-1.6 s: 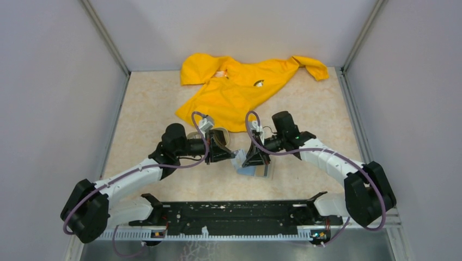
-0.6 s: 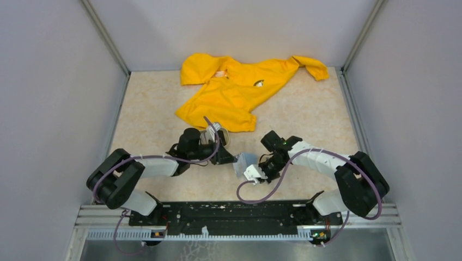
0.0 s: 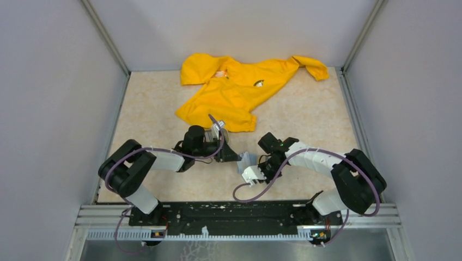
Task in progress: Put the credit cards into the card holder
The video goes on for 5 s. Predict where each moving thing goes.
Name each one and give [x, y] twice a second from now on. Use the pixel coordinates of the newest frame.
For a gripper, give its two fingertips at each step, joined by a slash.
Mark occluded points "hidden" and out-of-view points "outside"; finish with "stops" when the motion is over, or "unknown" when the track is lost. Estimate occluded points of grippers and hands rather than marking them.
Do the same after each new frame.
silver credit card: [244, 162] [247, 160] [249, 159] [248, 159] [248, 159] [249, 161] [251, 163] [254, 163] [256, 162] [258, 162] [260, 163]
robot's left gripper: [241, 159]/[241, 159] [244, 158]/[244, 158] [246, 154]/[246, 154] [245, 154]/[245, 154] [244, 156]/[244, 156] [244, 157]/[244, 157] [246, 160]/[246, 160] [250, 159]/[250, 159] [251, 159]/[251, 159] [251, 159]/[251, 159] [255, 158]/[255, 158]
robot's right gripper: [265, 180]/[265, 179] [265, 165]/[264, 164] [266, 153]/[267, 150] [269, 156]/[270, 153] stops

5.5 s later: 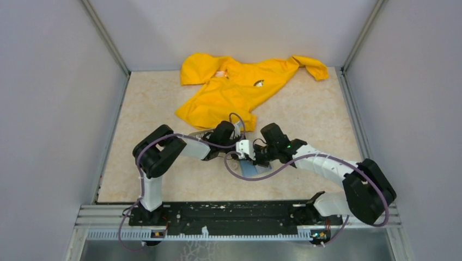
robot's left gripper: [255, 158]/[256, 158] [255, 159]/[256, 158] [254, 158]/[257, 158] [251, 158]/[255, 157] [241, 145]/[244, 146] [199, 140]/[215, 140] [191, 146]/[207, 142] [193, 144]/[209, 140] stops
robot's right gripper: [248, 163]/[248, 162] [248, 164]/[248, 163] [256, 161]/[256, 161] [257, 160]/[257, 160] [256, 150]/[256, 147] stops

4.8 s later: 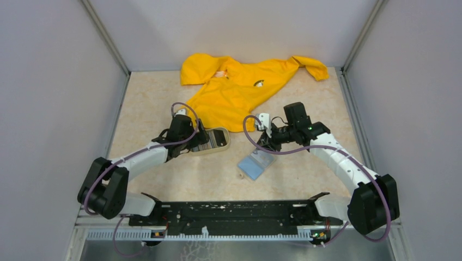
silver credit card: [195, 143] [195, 143] [195, 143] [195, 143] [195, 143] [195, 143] [195, 143] [194, 143] [197, 144] [209, 146] [221, 148]
robot's left gripper: [192, 142]/[208, 137] [196, 142]/[211, 136] [199, 143]/[212, 137] [198, 144]/[209, 138] [198, 144]/[207, 138] [195, 144]/[203, 140] [194, 144]/[199, 141] [194, 143]/[194, 143] [189, 143]/[189, 143] [195, 140]/[195, 140] [213, 148]/[213, 148]
robot's right gripper: [257, 148]/[257, 144] [257, 148]/[257, 144] [257, 148]/[257, 144] [257, 148]/[257, 144] [257, 148]/[257, 144] [257, 148]/[257, 144] [257, 148]/[257, 144] [257, 148]/[257, 144] [256, 149]/[257, 144] [254, 152]/[254, 148] [248, 156]/[248, 146]

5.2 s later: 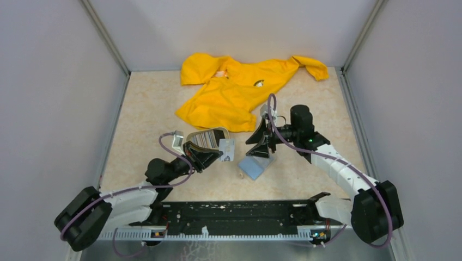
silver credit card: [261, 158] [261, 158] [261, 158] [261, 158] [261, 158] [261, 158] [261, 158] [260, 162] [256, 165] stops
silver credit card: [227, 149] [234, 149] [240, 150] [248, 148] [255, 148] [258, 149] [258, 149] [257, 150] [255, 160] stops
robot's left gripper: [222, 151]/[222, 151] [235, 147]/[235, 147] [239, 149]/[239, 149] [237, 147]/[241, 150] [233, 159]/[243, 156] [231, 170]/[245, 166] [236, 177]/[241, 176] [231, 173]/[231, 173] [218, 163]/[229, 165] [219, 164]/[233, 169] [228, 167]/[235, 168]
robot's right gripper: [246, 153]/[246, 142] [243, 147]/[244, 140] [243, 140]/[243, 140] [247, 139]/[248, 138] [255, 139]/[255, 139] [257, 139]/[257, 139] [257, 139]/[257, 139] [256, 140]/[256, 139] [254, 151]/[254, 151] stops

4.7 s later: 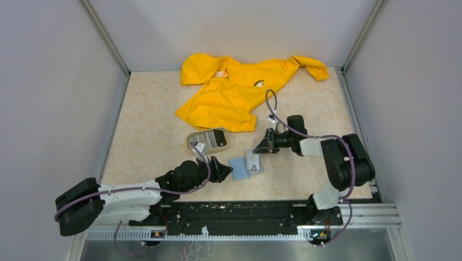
silver credit card: [253, 161] [252, 162] [252, 165] [253, 167] [250, 168] [249, 169] [249, 169] [249, 169] [249, 169] hidden hidden
robot's left gripper: [225, 166]/[232, 168] [227, 170]/[231, 171] [228, 169]/[231, 169] [228, 169]/[230, 169] [230, 169]/[232, 169] [229, 169]/[234, 169] [244, 167]/[248, 168] [261, 169]/[262, 169] [254, 166]/[256, 166] [246, 166]/[251, 166] [242, 163]/[249, 165]
robot's right gripper: [253, 151]/[253, 151] [253, 153]/[253, 153] [251, 156]/[251, 156] [254, 160]/[254, 160] [250, 161]/[250, 161] [247, 161]/[247, 161] [247, 161]/[247, 161] [246, 161]/[247, 161] [246, 161]/[247, 161] [245, 160]/[247, 160] [247, 155]/[251, 155]

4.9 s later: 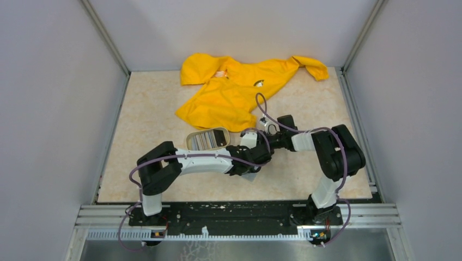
robot's left gripper: [243, 164]/[249, 165] [236, 161]/[249, 167] [223, 154]/[235, 160] [223, 154]/[236, 163] [221, 155]/[234, 163] [223, 158]/[232, 162] [225, 159]/[232, 162] [225, 161]/[232, 164] [227, 162]/[234, 165] stops
robot's right gripper: [247, 156]/[250, 156] [250, 148]/[253, 145] [254, 156]/[253, 147] [245, 160]/[243, 155] [247, 163]/[246, 161] [244, 165]/[244, 164] stops

